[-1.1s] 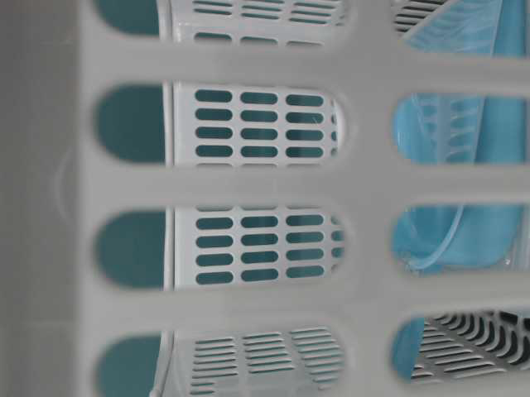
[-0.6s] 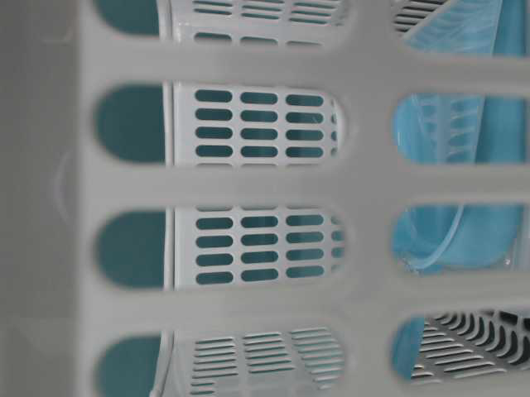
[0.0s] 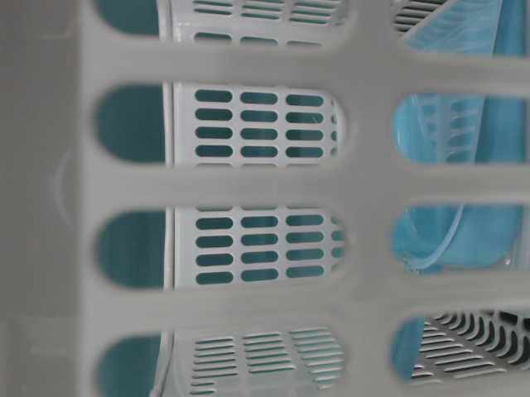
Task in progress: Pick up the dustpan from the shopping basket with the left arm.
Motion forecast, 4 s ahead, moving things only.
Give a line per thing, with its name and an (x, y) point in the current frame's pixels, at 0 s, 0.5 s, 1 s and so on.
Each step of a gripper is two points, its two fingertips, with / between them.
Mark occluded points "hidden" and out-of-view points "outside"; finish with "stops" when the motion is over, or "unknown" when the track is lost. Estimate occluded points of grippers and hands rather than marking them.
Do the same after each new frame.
blue plastic dustpan: (458, 161) (458, 161) (382, 164) (304, 168) (204, 165) (66, 153) (80, 145) stops
black robot gripper: outside (252, 280)/(267, 331) (256, 280)/(264, 318) (261, 280)/(262, 306) (216, 277)/(214, 294) (88, 269)/(86, 286) (103, 266)/(100, 283) stops

